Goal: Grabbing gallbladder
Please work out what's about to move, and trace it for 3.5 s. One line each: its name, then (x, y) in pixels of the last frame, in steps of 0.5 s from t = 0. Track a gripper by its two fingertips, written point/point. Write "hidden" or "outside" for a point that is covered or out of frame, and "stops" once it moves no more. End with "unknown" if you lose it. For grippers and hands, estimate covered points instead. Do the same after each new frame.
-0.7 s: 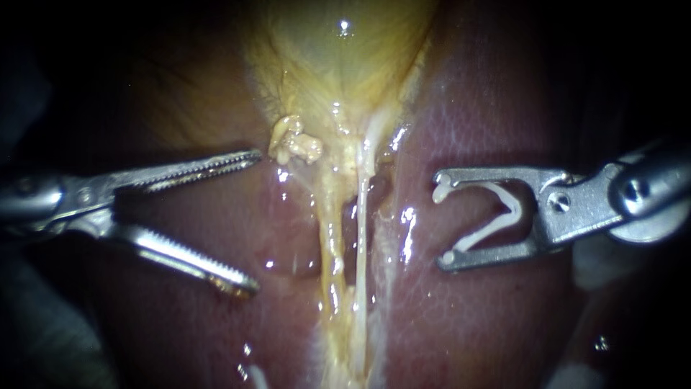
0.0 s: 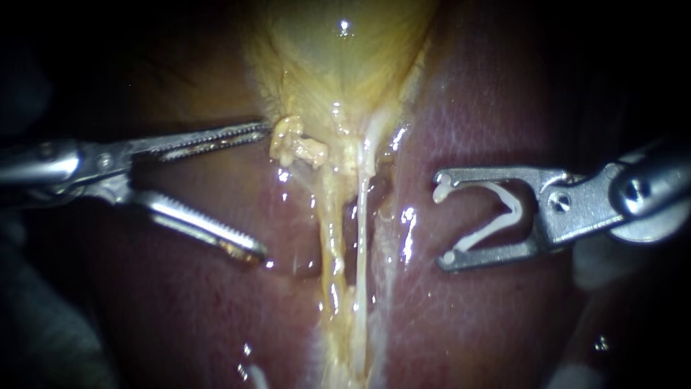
left gripper: (270, 129)/(266, 258) (288, 126)/(287, 231) (305, 124)/(308, 203) (311, 123)/(313, 182) (313, 123)/(314, 162) (316, 123)/(315, 142) (300, 116)/(297, 132) (280, 107)/(275, 123)

